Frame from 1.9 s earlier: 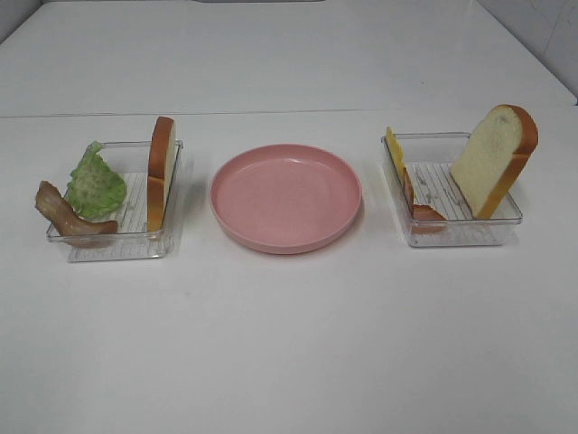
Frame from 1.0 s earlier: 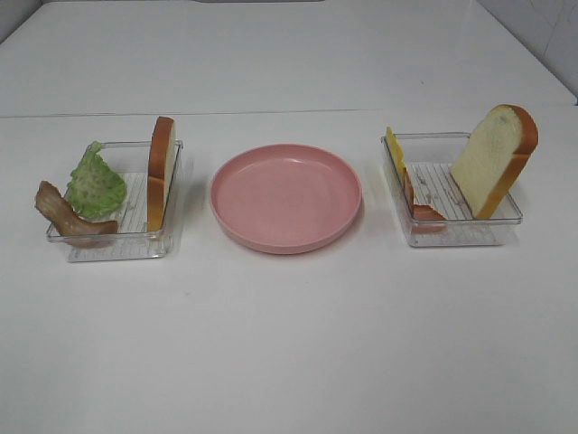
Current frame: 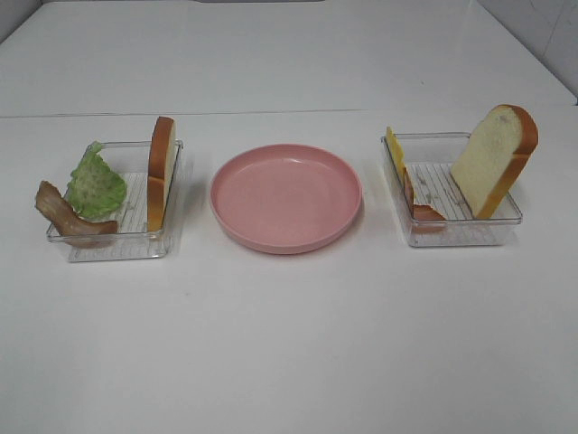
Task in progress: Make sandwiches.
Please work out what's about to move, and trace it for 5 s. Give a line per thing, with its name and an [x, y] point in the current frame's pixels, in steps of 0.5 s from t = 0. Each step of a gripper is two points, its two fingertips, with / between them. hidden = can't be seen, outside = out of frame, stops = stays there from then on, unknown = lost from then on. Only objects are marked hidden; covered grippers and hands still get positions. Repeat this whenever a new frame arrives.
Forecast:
white bread slice: [162, 174] [162, 174] [162, 174] [162, 174] [162, 174] [162, 174] [162, 174] [160, 174] [170, 150] [222, 120] [275, 132]
left gripper: outside outside outside outside outside outside [123, 153]/[191, 154] [138, 147]/[177, 150] [154, 116]/[177, 122] [194, 85]/[220, 88] [239, 102]/[266, 100]

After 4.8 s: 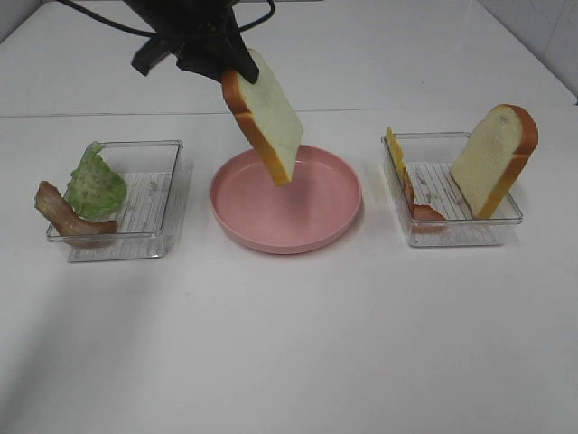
white bread slice: [263, 116] [293, 157] [300, 172] [302, 179] [292, 190] [285, 201] stops
left gripper: [227, 82]/[255, 81] [258, 130]/[283, 127] [264, 147]/[288, 144] [262, 156]/[287, 154] [245, 183]/[288, 166] [220, 182]/[273, 163] [166, 113]/[227, 104] [95, 91]/[161, 87] [27, 96]/[97, 95] [18, 135]/[88, 142] [39, 169]/[99, 175]

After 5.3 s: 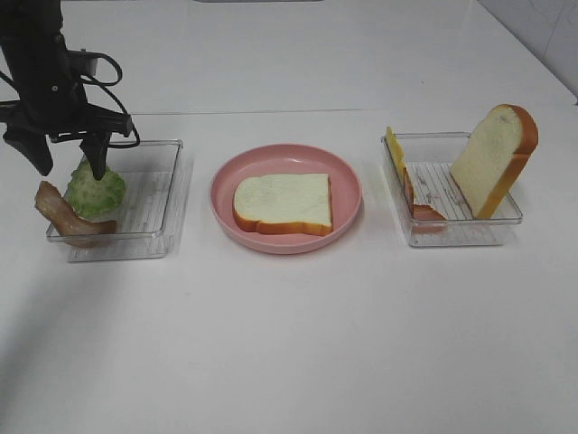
green lettuce leaf: [96, 184] [95, 183] [94, 176] [129, 104] [248, 99] [269, 130] [290, 161] [300, 185] [286, 193] stops
left gripper: [46, 175]/[98, 179] [69, 169]/[84, 172] [70, 162]/[77, 164] [119, 93]/[125, 91] [236, 90]/[243, 86] [252, 122]/[259, 118] [268, 154]/[276, 151] [267, 176]/[286, 171] [235, 178]/[286, 167] [155, 126]/[223, 130] [74, 68]/[153, 78]

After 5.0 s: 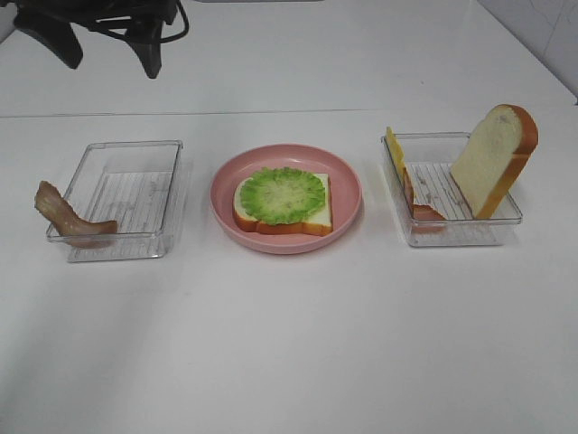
brown bacon strip: [70, 219] [70, 219] [70, 219] [70, 219] [74, 220] [83, 206] [140, 146] [251, 105] [329, 134] [305, 171] [297, 192]
left gripper: [74, 68]/[153, 78] [0, 120]/[36, 125] [0, 179]/[46, 181] [14, 208]/[76, 208] [51, 207]/[71, 210] [66, 189]/[77, 192] [124, 129]/[135, 130] [239, 93]/[249, 88] [319, 124]/[329, 118] [287, 161]/[296, 158] [250, 187]/[278, 173]

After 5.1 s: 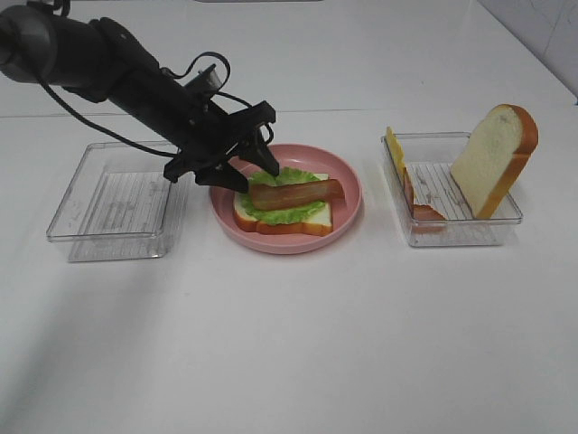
left gripper: [246, 191]/[276, 175] [170, 130]/[226, 115] [49, 62]/[101, 54] outside outside outside outside outside outside outside outside
right gripper: outside outside outside outside outside outside outside [471, 123]/[533, 126] [406, 146]/[451, 149] [392, 167]/[428, 170] [392, 181]/[423, 183]

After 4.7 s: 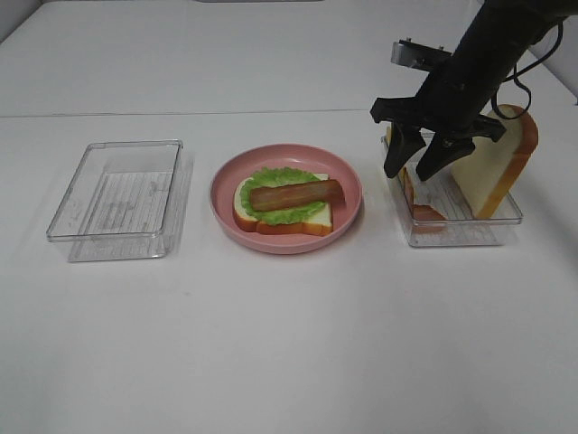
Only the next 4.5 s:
pinkish bacon strip: [419, 206] [419, 206] [421, 205] [417, 182] [399, 128] [281, 121] [252, 146] [258, 176] [275, 186] [280, 189]
right gripper: [389, 176]/[422, 179] [394, 185]/[424, 187] [407, 191]/[418, 188] [411, 170]/[419, 167] [399, 113]/[408, 109] [280, 106]/[289, 103] [256, 136]/[265, 132] [272, 171]/[280, 168] [291, 179]/[317, 177] [302, 146]/[358, 147]

